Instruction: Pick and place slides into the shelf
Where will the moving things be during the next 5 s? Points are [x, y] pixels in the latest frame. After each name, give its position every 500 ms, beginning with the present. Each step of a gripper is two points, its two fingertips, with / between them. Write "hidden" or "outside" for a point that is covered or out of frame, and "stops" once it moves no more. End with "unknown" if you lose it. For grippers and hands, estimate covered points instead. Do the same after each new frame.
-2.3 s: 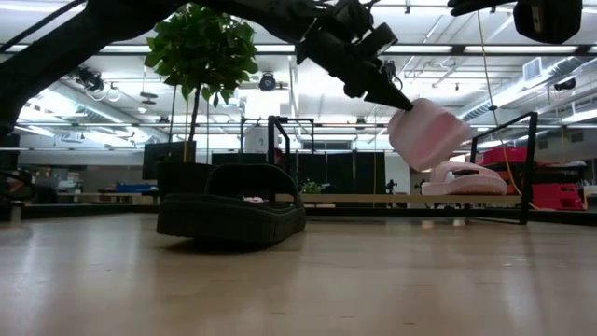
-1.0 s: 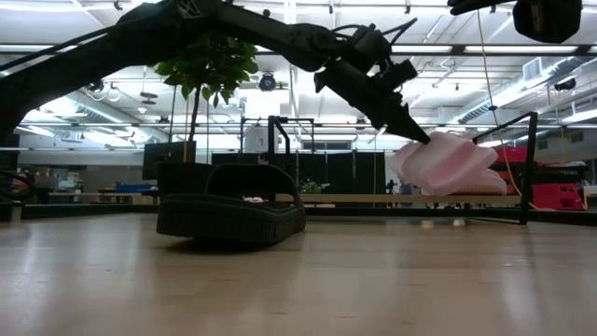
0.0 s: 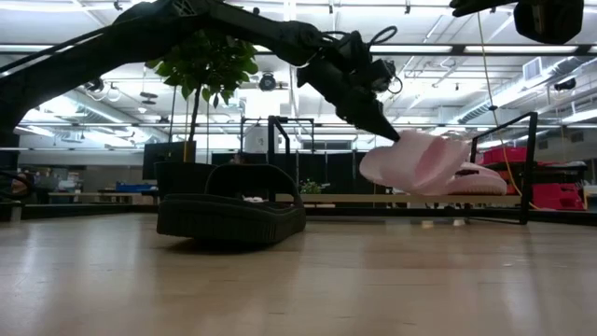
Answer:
pink slide: [416, 162] [398, 148] [395, 151] [397, 152] [400, 156] [402, 160] [404, 165] [394, 162] [386, 159] [397, 164] [414, 175]
robot's left gripper: [398, 138]/[398, 138] [383, 127]/[383, 127] [378, 128]/[378, 128] [381, 129]/[380, 129] [384, 144]/[384, 144] [387, 145]/[387, 145] [390, 143]/[389, 143] [400, 143]/[399, 144] [372, 135]/[372, 135] [380, 151]/[380, 151] [402, 140]/[399, 142]

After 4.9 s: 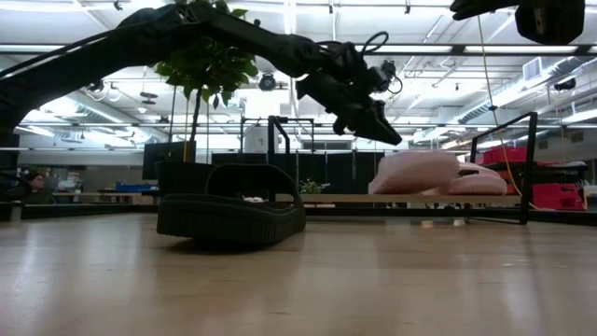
robot's left gripper: [401, 140]/[398, 142] [399, 146]/[397, 148] [387, 87]/[387, 83] [374, 27]/[374, 14] [373, 71]/[376, 64] [334, 83]/[335, 79] [201, 92]/[201, 89] [151, 65]/[150, 63] [157, 73]/[156, 71] [167, 73]/[167, 71] [173, 73]/[174, 70]
robot's right gripper: [453, 11]/[455, 18] [453, 11]/[455, 18] [464, 32]/[466, 38] [457, 32]/[458, 37] [457, 29]/[457, 34] [436, 5]/[436, 11] [353, 20]/[355, 26] [318, 55]/[320, 61] [304, 97]/[309, 106] [301, 145]/[308, 156] [287, 160]/[300, 177]

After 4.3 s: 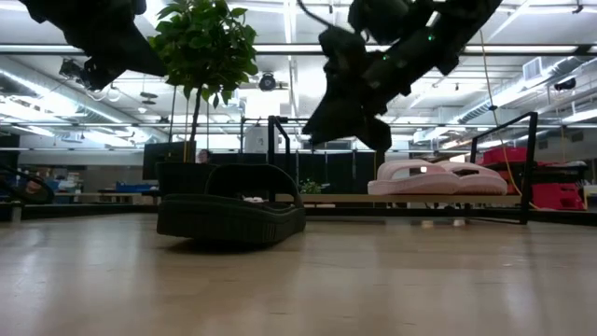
robot's right gripper: [302, 130]/[308, 140] [287, 154]/[297, 169] [287, 161]/[303, 181] [259, 114]/[274, 136] [244, 125]/[257, 136] [283, 99]/[290, 123] [219, 90]/[239, 114] [175, 157]/[201, 159] [199, 199]/[227, 188] [202, 204]/[225, 191] [200, 246]/[221, 224]

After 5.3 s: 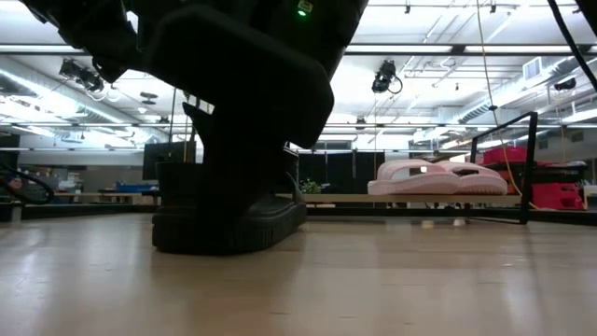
black slide: [230, 214] [230, 214] [263, 158] [322, 47] [325, 39] [323, 103] [326, 140] [329, 150] [335, 154] [342, 161] [347, 170]
robot's left gripper: [161, 72]/[160, 70] [161, 72]/[160, 70] [161, 72]/[161, 70] [161, 71]/[161, 70] [161, 72]/[160, 70] [161, 72]/[161, 70] [164, 72]/[163, 71] [175, 80]/[175, 79] [182, 86]/[182, 85] stops
robot's right gripper: [207, 251]/[221, 235] [214, 241]/[216, 239] [245, 109]/[246, 110] outside outside [315, 56]/[316, 56] [315, 102]/[315, 103] [317, 106]/[317, 106] [321, 104]/[321, 105] [339, 130]/[338, 131] [350, 151]/[350, 151]

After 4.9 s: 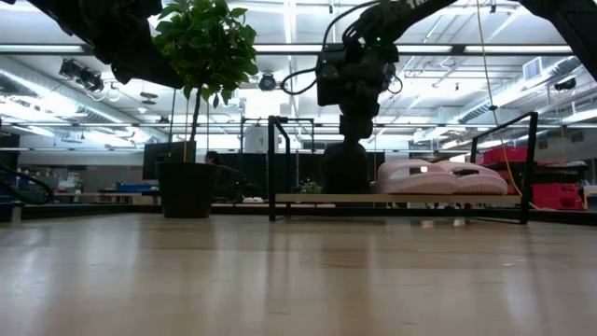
black slide: [346, 169] [349, 172] [351, 175] [354, 176] stops
robot's left gripper: [183, 86]/[183, 85] [183, 86]/[183, 85] [183, 86]/[183, 86] [183, 86]/[184, 85] [183, 86]/[184, 85] [183, 86]/[184, 86] [183, 86]/[184, 85] [157, 113]/[157, 112] [54, 138]/[53, 132] outside outside
robot's right gripper: [348, 147]/[348, 148] [354, 161]/[354, 162] [356, 165]/[356, 166] [357, 163]/[357, 164] [362, 164]/[362, 165] [363, 161]/[364, 164] [367, 157]/[369, 162] [363, 74]/[364, 83] [377, 55]/[379, 67] [414, 76]/[413, 96] [424, 72]/[422, 92]

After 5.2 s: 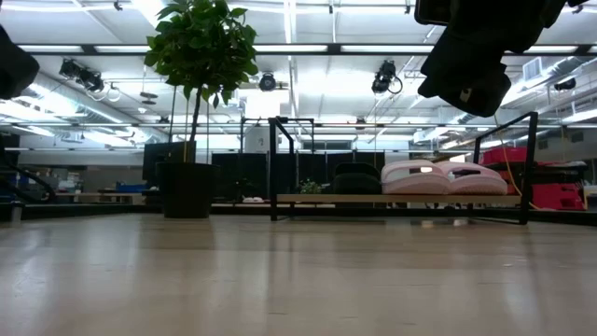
black slide: hidden hidden hidden hidden [42, 202] [43, 202] [45, 202] [45, 202] [45, 202] [45, 203] [49, 179]
robot's left gripper: outside outside outside outside [5, 186]/[9, 166] [12, 200]/[13, 193] [19, 161]/[20, 161] [94, 158]/[96, 148] [108, 198]/[103, 171] [101, 232]/[76, 209] [99, 213]/[96, 207]
robot's right gripper: [424, 72]/[422, 92] [421, 66]/[418, 86] [414, 62]/[412, 82] [407, 66]/[406, 85] [406, 66]/[405, 85] [402, 68]/[402, 86] [398, 71]/[399, 88] [398, 72]/[398, 88] [397, 70]/[397, 87] stops

